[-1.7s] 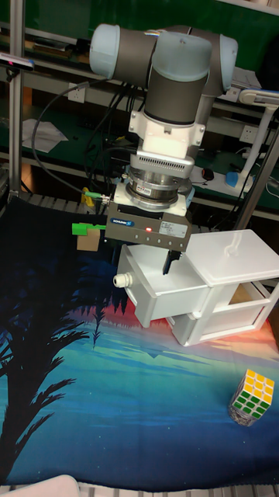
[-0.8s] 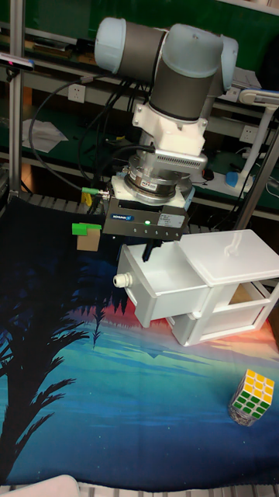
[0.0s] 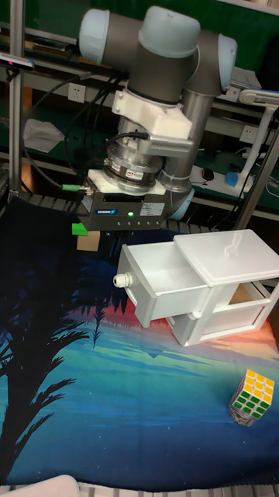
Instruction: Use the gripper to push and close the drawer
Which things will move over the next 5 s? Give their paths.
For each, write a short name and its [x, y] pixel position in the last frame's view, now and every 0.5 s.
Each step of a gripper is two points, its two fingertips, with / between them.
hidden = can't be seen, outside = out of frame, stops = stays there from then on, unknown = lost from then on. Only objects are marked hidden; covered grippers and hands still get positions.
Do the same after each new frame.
gripper: [110, 252]/[116, 252] [103, 259]/[109, 259] [101, 268]/[108, 267] [106, 270]/[112, 269] [107, 271]/[113, 270] [107, 273]/[113, 273] [107, 276]/[113, 275] [105, 281]/[111, 280] [104, 285]/[111, 285] [106, 287]/[112, 287] [107, 288]/[113, 288]

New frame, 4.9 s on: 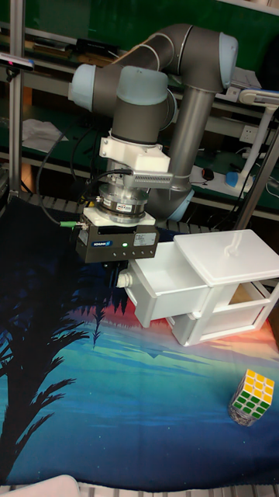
white plastic drawer with white knob: [176, 279] [176, 279] [176, 279] [176, 278] [177, 277] [178, 277] [183, 276] [188, 276] [194, 276] [198, 275] [201, 275]
gripper: [108, 288]/[114, 287] [104, 289]/[110, 288] [106, 289]/[113, 288] [112, 288]/[119, 287] [117, 288]/[123, 287] [124, 287]/[131, 285] [133, 286]/[139, 285] [141, 285]/[148, 284] [149, 285]/[155, 283] [153, 284]/[160, 283] [155, 284]/[162, 283]

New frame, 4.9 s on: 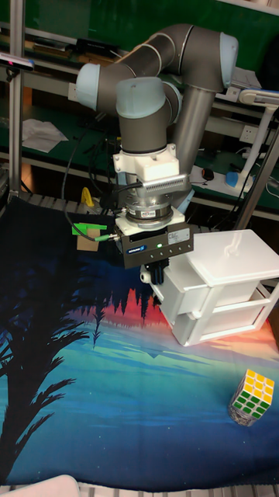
white plastic drawer with white knob: [200, 275] [203, 274] [205, 274] [210, 274] [214, 274] [218, 273] [221, 273] stops
gripper: [155, 284]/[161, 283] [158, 283]/[164, 281] [161, 282]/[167, 280] [167, 282]/[173, 281] [173, 282]/[179, 281] [178, 283]/[184, 282] [182, 283]/[188, 282] [179, 283]/[186, 282] [169, 281]/[176, 280] [158, 278]/[165, 278] [140, 274]/[146, 274]

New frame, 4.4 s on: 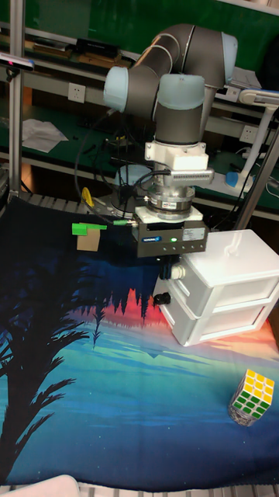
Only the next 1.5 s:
gripper: [162, 279]/[168, 279] [143, 275]/[150, 275] [125, 271]/[132, 271] [106, 266]/[113, 267]

